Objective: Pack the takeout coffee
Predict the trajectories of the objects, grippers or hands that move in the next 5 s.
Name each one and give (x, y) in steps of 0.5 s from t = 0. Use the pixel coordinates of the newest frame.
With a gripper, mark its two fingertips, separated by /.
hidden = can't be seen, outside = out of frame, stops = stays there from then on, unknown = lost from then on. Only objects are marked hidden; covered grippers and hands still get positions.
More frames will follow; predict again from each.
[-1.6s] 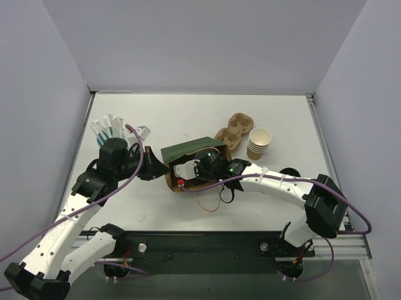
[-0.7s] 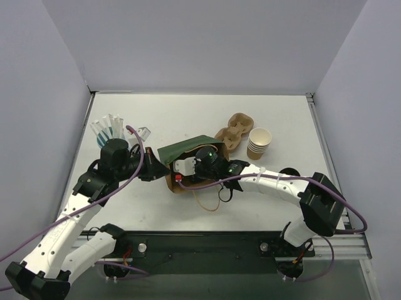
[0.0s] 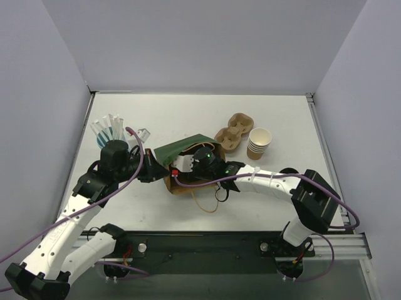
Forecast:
green paper bag: (192, 163) (191, 163) (191, 163) (193, 164) (194, 166) (195, 165) (194, 165) (195, 165) (197, 164) (198, 168) (199, 173)
robot's left gripper: (169, 172)/(169, 172) (169, 172)/(169, 172) (169, 171)/(169, 171) (169, 170)/(169, 170) (169, 170)/(169, 170) (169, 170)/(169, 170) (169, 170)/(169, 170) (169, 170)/(169, 170) (170, 165)/(170, 165) (171, 168)/(171, 168) (164, 163)/(171, 161)
robot's right gripper: (198, 164)/(200, 148) (197, 164)/(200, 149) (197, 164)/(200, 148) (201, 168)/(204, 149) (204, 169)/(207, 150) (206, 167)/(209, 152) (204, 165)/(206, 152) (204, 167)/(208, 150) (210, 169)/(214, 151) (210, 178)/(214, 160) (207, 175)/(212, 159)

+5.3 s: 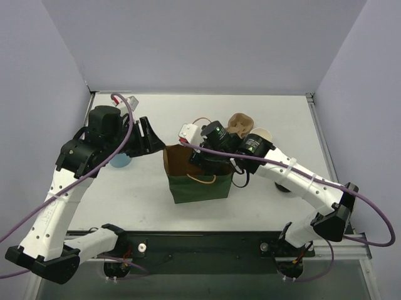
white wrapped straw: hidden hidden hidden hidden (111, 138) (111, 138) (111, 138) (111, 138) (111, 138) (110, 136) (106, 129)
robot's left gripper: (152, 148)/(165, 145) (129, 141)/(145, 137) (120, 135)/(137, 130) (112, 135)/(129, 130) (103, 135)/(120, 129) (98, 137)/(114, 131) (99, 139)/(112, 132) (110, 130)/(124, 125) (116, 132)/(122, 130) (106, 138)/(106, 138) (89, 116)/(89, 116)
robot's right gripper: (202, 163)/(210, 148) (196, 151)/(207, 138) (207, 144)/(221, 133) (230, 135)/(248, 128) (252, 127)/(270, 124) (256, 136)/(273, 136) (255, 141)/(271, 141) (254, 144)/(270, 143) (252, 144)/(268, 144) (252, 144)/(268, 143) (251, 140)/(267, 139)

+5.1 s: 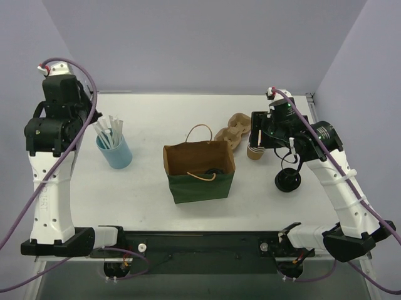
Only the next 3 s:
white wrapped straw: (105, 128) (141, 118) (172, 149) (171, 163) (177, 172) stops
robot's left gripper: (91, 112)/(92, 112) (121, 103)/(121, 103) (147, 138)/(147, 138) (153, 145)/(155, 144) (150, 130)/(162, 126) (143, 135)/(159, 133) (142, 135)/(159, 133)
robot's right gripper: (251, 139)/(267, 139) (250, 136)/(266, 136) (252, 133)/(268, 133) (255, 134)/(271, 134) (252, 132)/(274, 132) (239, 128)/(262, 130) (236, 129)/(257, 133)

